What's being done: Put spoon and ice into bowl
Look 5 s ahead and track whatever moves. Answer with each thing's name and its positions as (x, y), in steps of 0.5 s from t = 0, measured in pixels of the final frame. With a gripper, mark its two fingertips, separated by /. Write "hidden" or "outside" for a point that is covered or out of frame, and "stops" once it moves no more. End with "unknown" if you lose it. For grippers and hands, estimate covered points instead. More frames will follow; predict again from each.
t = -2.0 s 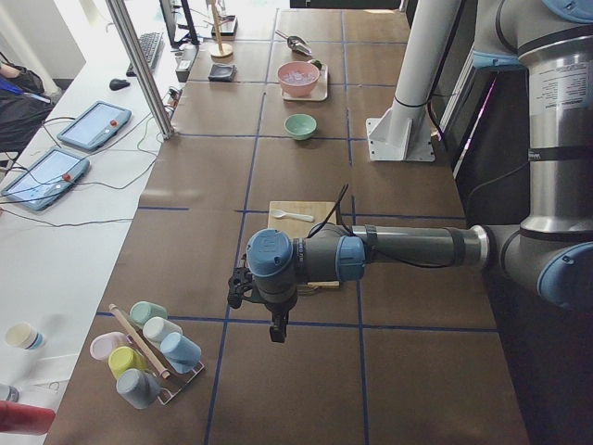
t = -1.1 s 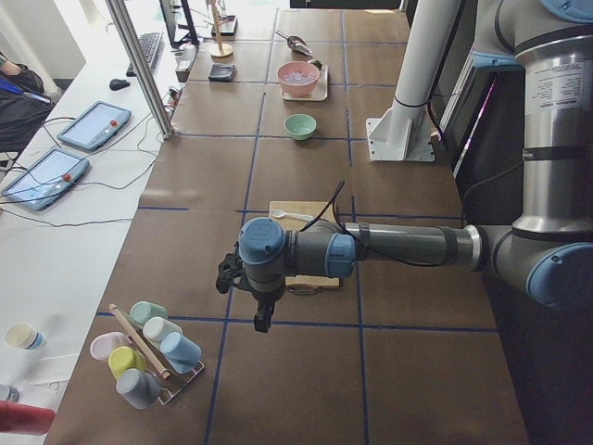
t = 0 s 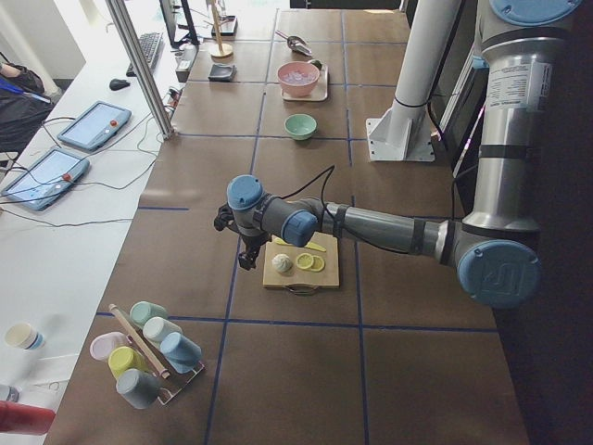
white plastic spoon: hidden (292, 216) (292, 216) (292, 216) (292, 216) (292, 216) (292, 215) (292, 214) (291, 197) (290, 173) (303, 147)
robot's left gripper: (254, 266)/(269, 242) (269, 241)/(278, 219) (287, 227)/(293, 207) (295, 225)/(301, 206) (296, 222)/(301, 208) (296, 221)/(300, 210) (297, 222)/(301, 211) (298, 220)/(300, 215) (297, 212)/(298, 208) (294, 179)/(296, 176) (304, 150)/(306, 147)

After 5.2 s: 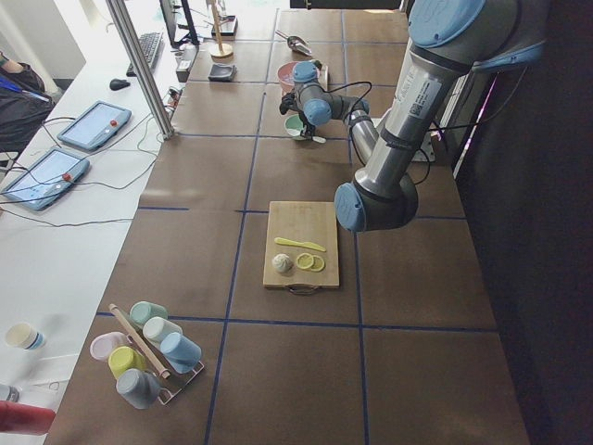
robot's left gripper: (310, 142)/(312, 138) (317, 128)/(319, 124) (315, 129)/(320, 118) (303, 142)/(309, 125) (280, 172)/(291, 155) (263, 218)/(274, 195) (280, 297)/(283, 265) (279, 310)/(282, 276) stops
robot's right gripper: (309, 10)/(307, 3) (309, 10)/(307, 3) (310, 10)/(307, 3) (308, 9)/(305, 2) (305, 11)/(302, 4) (298, 17)/(296, 10) (292, 35)/(291, 27) (295, 61)/(292, 51) (301, 76)/(295, 65) (304, 76)/(293, 68) (303, 78)/(292, 71)

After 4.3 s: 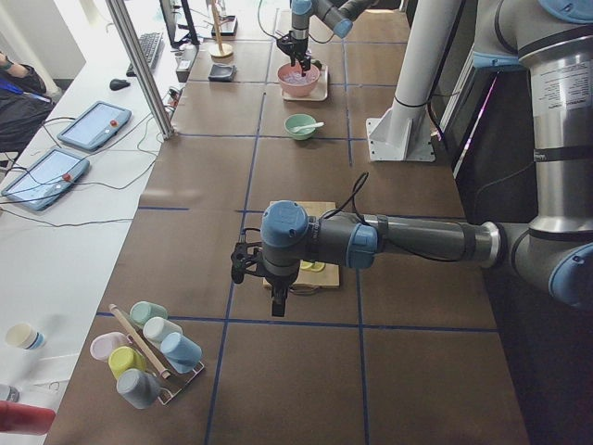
clear ice cube: (299, 77) (299, 77) (299, 77) (299, 76) (297, 74) (298, 85) (302, 106) (302, 123) (302, 127) (301, 130) (301, 133)
robot's right gripper: (303, 76)/(293, 67) (303, 77)/(292, 70) (302, 78)/(293, 72) (299, 78)/(295, 75) (297, 75)/(295, 73) (298, 83)/(297, 80) (303, 105)/(304, 102) (302, 124)/(304, 121) (299, 127)/(304, 117) (290, 119)/(295, 105) (272, 85)/(273, 73)

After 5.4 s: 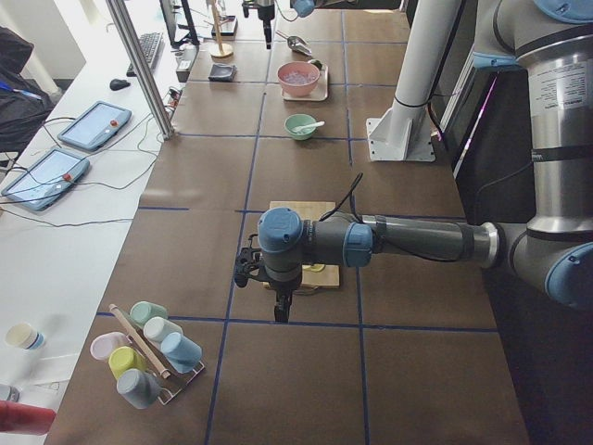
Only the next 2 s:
robot's right gripper: (269, 49)/(267, 39) (286, 17)/(282, 9) (309, 7)/outside (318, 8)/(315, 0) (317, 7)/(315, 0)

